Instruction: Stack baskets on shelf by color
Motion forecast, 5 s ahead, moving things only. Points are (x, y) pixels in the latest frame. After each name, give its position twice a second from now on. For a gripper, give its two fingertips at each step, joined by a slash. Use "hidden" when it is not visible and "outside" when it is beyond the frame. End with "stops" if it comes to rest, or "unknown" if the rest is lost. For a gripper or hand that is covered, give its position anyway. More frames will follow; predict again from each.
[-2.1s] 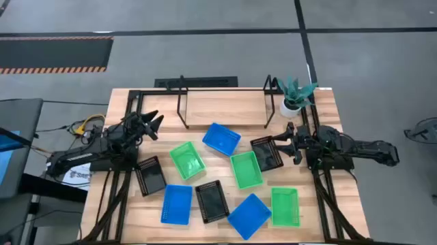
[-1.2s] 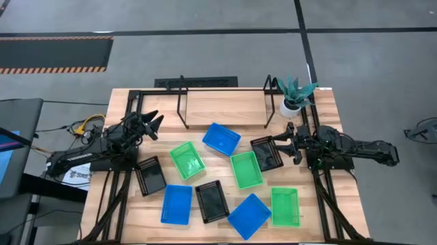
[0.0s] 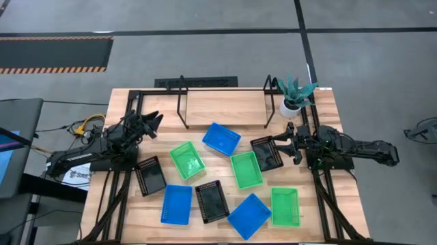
blue plastic basket: (221, 139) (221, 139) (221, 139) (221, 139) (221, 139) (222, 139) (222, 139) (224, 140) (226, 138) (230, 125) (233, 113)
robot's left gripper: (159, 112)/(164, 115) (158, 111)/(162, 113) (162, 112)/(158, 111) (173, 110)/(169, 109) (198, 122)/(206, 124) (209, 130)/(217, 135) (207, 129)/(215, 134) (208, 132)/(215, 136) (211, 133)/(212, 134) (214, 134)/(214, 134) (225, 105)/(225, 105)
robot's right gripper: (274, 147)/(272, 139) (273, 144)/(272, 135) (275, 139)/(273, 137) stops

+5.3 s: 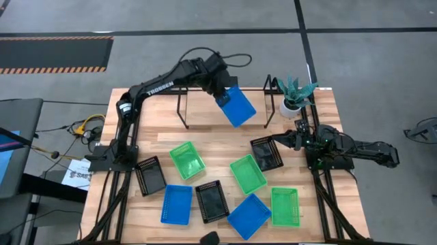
blue plastic basket: (236, 105) (230, 105) (224, 104) (219, 105) (214, 107) (211, 109) stops
robot's left gripper: (226, 94)/(226, 94) (227, 90)/(227, 90) (220, 92)/(220, 92) (215, 88)/(215, 88) (212, 94)/(212, 94) (212, 91)/(211, 96) (218, 93)/(218, 100) (219, 140)/(221, 148) (234, 177)/(239, 185) (237, 201)/(241, 208) (239, 202)/(239, 202)

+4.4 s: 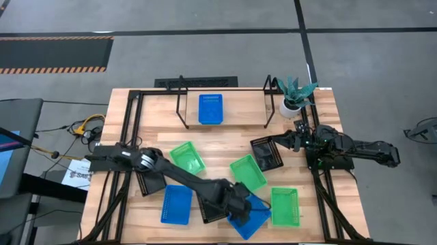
blue plastic basket: (249, 216) (251, 214) (244, 187) (226, 126) (216, 87) (214, 99) (213, 102) (212, 103) (212, 104) (214, 107) (215, 108)
robot's left gripper: (237, 199)/(242, 207) (236, 201)/(237, 203) (242, 199)/(242, 199) (212, 115)/(212, 115) (202, 87)/(202, 87) (202, 99)/(202, 99) (200, 101)/(200, 101) (201, 101)/(201, 101) (201, 102)/(202, 102) (203, 107)/(204, 107) (213, 108)/(214, 108)

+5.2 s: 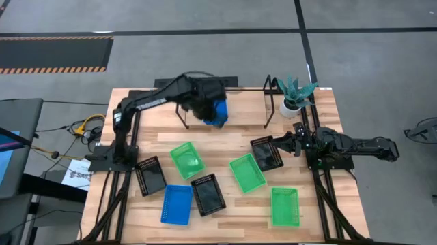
blue plastic basket: (177, 205) (177, 205) (177, 205) (177, 205) (181, 190) (192, 152) (203, 114) (211, 94) (214, 100) (215, 103) (215, 104)
robot's left gripper: (210, 120)/(211, 121) (194, 175)/(202, 179) (162, 211)/(172, 212) (162, 207)/(172, 207) (168, 206)/(168, 206) (177, 178)/(177, 178) (193, 116)/(193, 116) (201, 100)/(201, 100) (205, 104)/(205, 104) stops
robot's right gripper: (273, 144)/(272, 141) (273, 144)/(272, 141) (273, 144)/(272, 142) (273, 144)/(272, 142) (273, 144)/(272, 142) (273, 144)/(272, 142) (273, 144)/(272, 142) (273, 140)/(272, 139) (273, 133)/(273, 132) stops

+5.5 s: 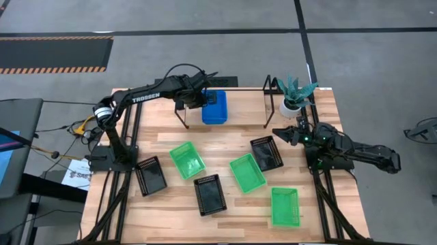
blue plastic basket: (214, 110) (214, 110) (214, 110) (214, 110) (214, 110) (214, 110) (214, 110) (214, 110) (214, 110) (214, 110) (229, 106)
blue plastic basket: (214, 108) (214, 108) (214, 108) (214, 108) (214, 108) (214, 108) (214, 108) (214, 108) (214, 108) (214, 108) (229, 104)
blue plastic basket: (214, 106) (214, 107) (214, 107) (214, 108) (214, 108) (214, 108) (214, 108) (214, 108) (214, 108) (214, 108) (229, 103)
robot's left gripper: (202, 105)/(205, 104) (202, 100)/(206, 100) (204, 99)/(204, 99) (210, 103)/(210, 103) (219, 103)/(219, 103) (212, 100)/(212, 100) (208, 109)/(208, 109) (210, 106)/(211, 106) (214, 99)/(215, 99) (218, 108)/(218, 108) (234, 108)/(234, 108)

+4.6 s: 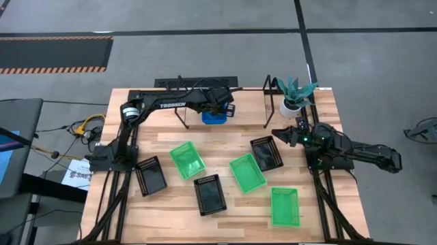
blue plastic basket: (214, 110) (232, 105) (239, 106) (239, 106) (241, 106) (250, 104) (252, 103) stops
blue plastic basket: (214, 108) (232, 103) (239, 105) (239, 105) (241, 105) (250, 103) (252, 102) stops
blue plastic basket: (214, 108) (232, 102) (239, 104) (239, 104) (241, 104) (250, 102) (253, 101) stops
robot's left gripper: (220, 109)/(220, 109) (238, 109)/(238, 109) (244, 99)/(244, 99) (214, 98)/(214, 98) (228, 107)/(228, 107) (236, 107)/(236, 107) (238, 108)/(238, 108) (240, 114)/(240, 114) (223, 127)/(223, 127) (194, 145)/(203, 147) (179, 160)/(188, 158)

